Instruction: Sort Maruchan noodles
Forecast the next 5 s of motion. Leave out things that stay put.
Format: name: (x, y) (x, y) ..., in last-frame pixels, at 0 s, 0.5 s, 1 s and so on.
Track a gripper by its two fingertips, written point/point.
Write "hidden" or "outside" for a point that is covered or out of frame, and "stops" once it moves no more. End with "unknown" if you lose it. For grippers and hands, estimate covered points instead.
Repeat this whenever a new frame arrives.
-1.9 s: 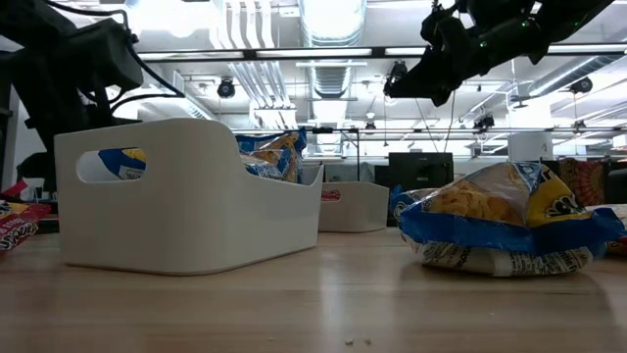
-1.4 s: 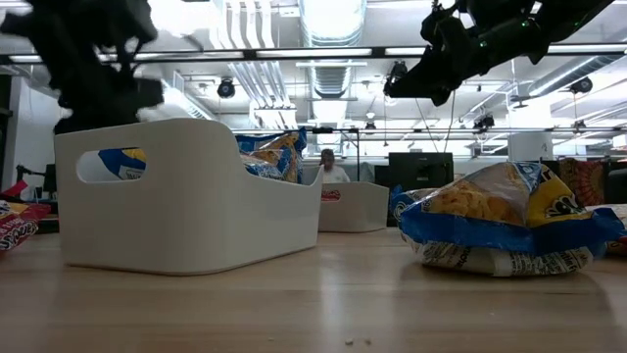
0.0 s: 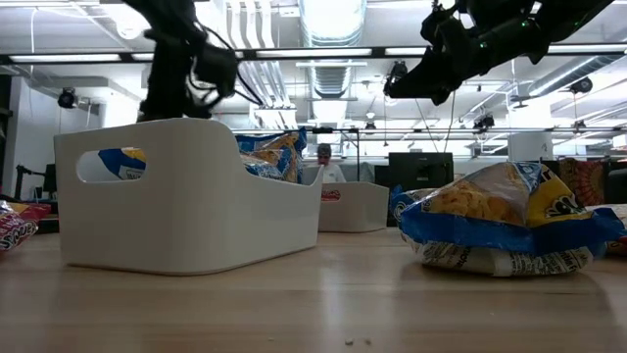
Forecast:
red Maruchan ramen packet: (8, 226) (8, 226) (8, 226) (8, 226) (8, 226) (8, 226) (8, 226) (6, 231) (3, 194) (69, 176) (102, 154)
robot's left gripper: (155, 153)/(155, 153) (175, 167)/(175, 167) (169, 160)/(168, 165) (186, 139)/(187, 139) (151, 115)/(146, 108) (84, 153)/(66, 147) (32, 210)/(11, 200) (10, 237)/outside outside (103, 118)/(103, 118) (141, 105)/(141, 105)
robot's right gripper: (388, 91)/(388, 93) (388, 91)/(388, 93) (388, 91)/(388, 94) (388, 91)/(388, 94) (388, 91)/(388, 94) (388, 91)/(388, 94) (388, 91)/(388, 94) (388, 91)/(388, 94) (388, 91)/(388, 94) (368, 68)/(368, 72) (296, 65)/(299, 78)

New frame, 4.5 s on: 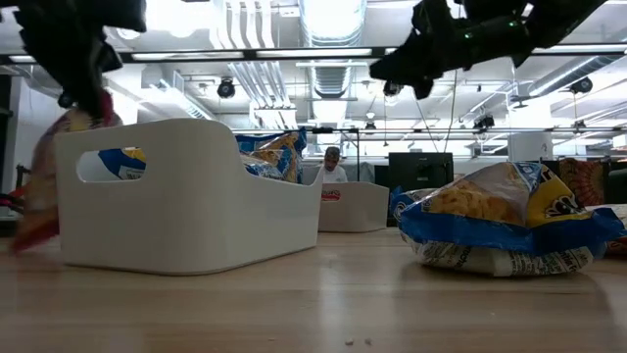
red Maruchan ramen packet: (69, 176) (102, 154) (131, 135) (138, 135) (141, 136) (147, 131) (202, 97) (299, 110) (348, 158) (357, 182) (360, 190)
robot's left gripper: (103, 118)/(103, 118) (141, 105)/(141, 105) (151, 99)/(151, 99) (156, 96)/(156, 96) (157, 95)/(157, 95) (164, 72)/(164, 71) (166, 25)/(171, 24) (167, 33)/(173, 33) (169, 41)/(175, 43) stops
robot's right gripper: (368, 68)/(368, 72) (296, 65)/(299, 78) (226, 88)/(235, 102) (179, 104)/(192, 120) (140, 131)/(154, 143) (145, 137)/(146, 138) (191, 84)/(191, 85) (299, 100)/(299, 100) (348, 167)/(349, 167) (357, 182)/(357, 182) (355, 209)/(356, 209)

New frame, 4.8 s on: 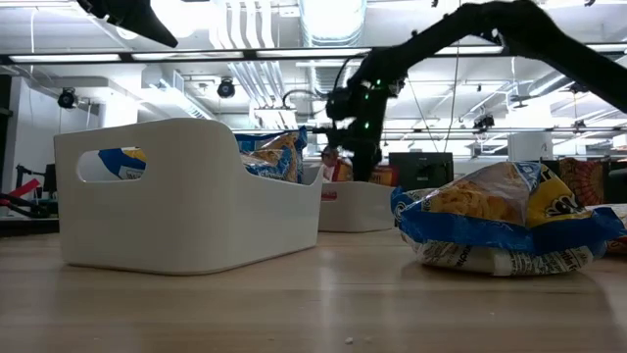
robot's left gripper: (169, 41)/(175, 43) (169, 41)/(175, 43) (169, 41)/(175, 43) (169, 42)/(175, 44) (170, 48)/(176, 48) (176, 60)/(179, 63) (185, 53)/(189, 56) stops
robot's right gripper: (357, 195)/(357, 195) (354, 206)/(355, 206) (349, 186)/(353, 185) (352, 169)/(356, 169) (321, 98)/(325, 104) (340, 54)/(340, 62) (392, 48)/(388, 57) (447, 130)/(442, 142) (415, 152)/(407, 184) (403, 211)/(399, 230) (395, 228)/(393, 235)

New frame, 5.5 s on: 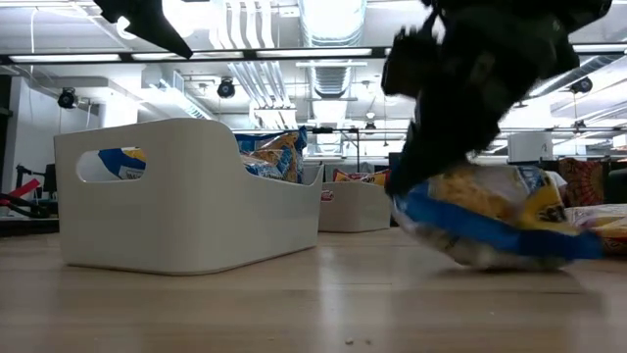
blue Maruchan ramen packet: (492, 216) (367, 126) (267, 49) (201, 109) (204, 120) (203, 127) (197, 149) (194, 144) (196, 149) (199, 151) (200, 152)
robot's left gripper: (187, 52)/(190, 54) (188, 49)/(192, 51) (190, 45)/(195, 48) (185, 38)/(190, 40) stops
robot's right gripper: (386, 183)/(386, 183) (316, 51)/(316, 51) outside (190, 79)/(190, 79) (192, 81)/(202, 93) (170, 59)/(174, 63) (140, 143)/(141, 143) (180, 98)/(181, 98) (192, 125)/(192, 125) (180, 125)/(180, 126) (238, 68)/(238, 69)

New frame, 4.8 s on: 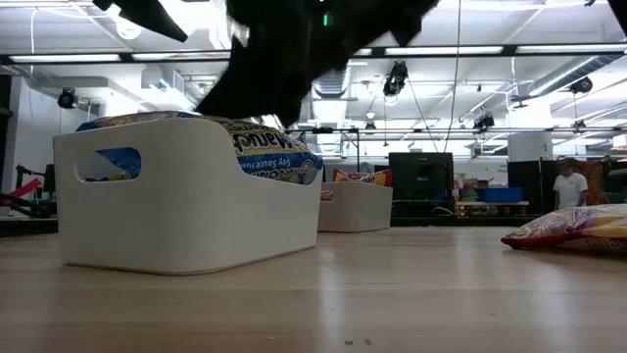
red Maruchan ramen packet: (586, 229) (586, 229) (563, 229) (535, 229) (505, 228) (476, 227) (458, 227) stops
robot's left gripper: (182, 36)/(185, 38) (183, 36)/(186, 38) (183, 36)/(186, 38) (183, 37)/(186, 38) (185, 34)/(189, 34) outside (329, 18)/(333, 14) (387, 100)/(387, 100) (431, 162)/(431, 162) (421, 198)/(421, 198) (406, 211)/(406, 211)
robot's right gripper: (189, 111)/(190, 112) (357, 65)/(358, 66) (567, 156)/(567, 156) (554, 217)/(554, 217) (434, 168)/(434, 168) (467, 158)/(467, 158) (471, 134)/(471, 134) (480, 141)/(480, 142) (486, 141)/(486, 142) (529, 184)/(552, 205) (492, 197)/(525, 235)

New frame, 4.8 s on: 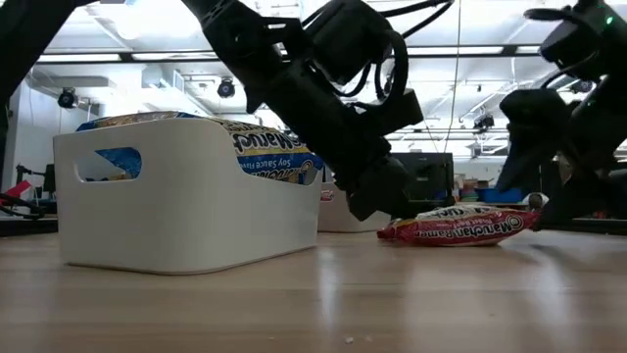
red Maruchan ramen packet: (458, 226) (452, 225) (446, 225) (437, 205) (424, 155) (402, 121) (371, 125) (352, 152) (349, 175) (348, 189) (351, 189)
robot's left gripper: (410, 208)/(410, 208) (403, 216)/(403, 216) (402, 216)/(402, 216) (402, 216)/(402, 216) (389, 120)/(389, 120) (304, 40)/(304, 40) (241, 10)/(241, 10) (223, 4)/(223, 4) (223, 4)/(223, 4) (226, 8)/(226, 8) (226, 9)/(226, 9)
robot's right gripper: (501, 193)/(534, 229) (483, 200)/(516, 237) (446, 203)/(473, 241) (433, 205)/(444, 220) (426, 153)/(427, 155) (396, 86)/(397, 87) (365, 103)/(366, 103) (345, 141)/(345, 140) (340, 175)/(340, 175) (340, 194)/(341, 193) (338, 170)/(344, 168)

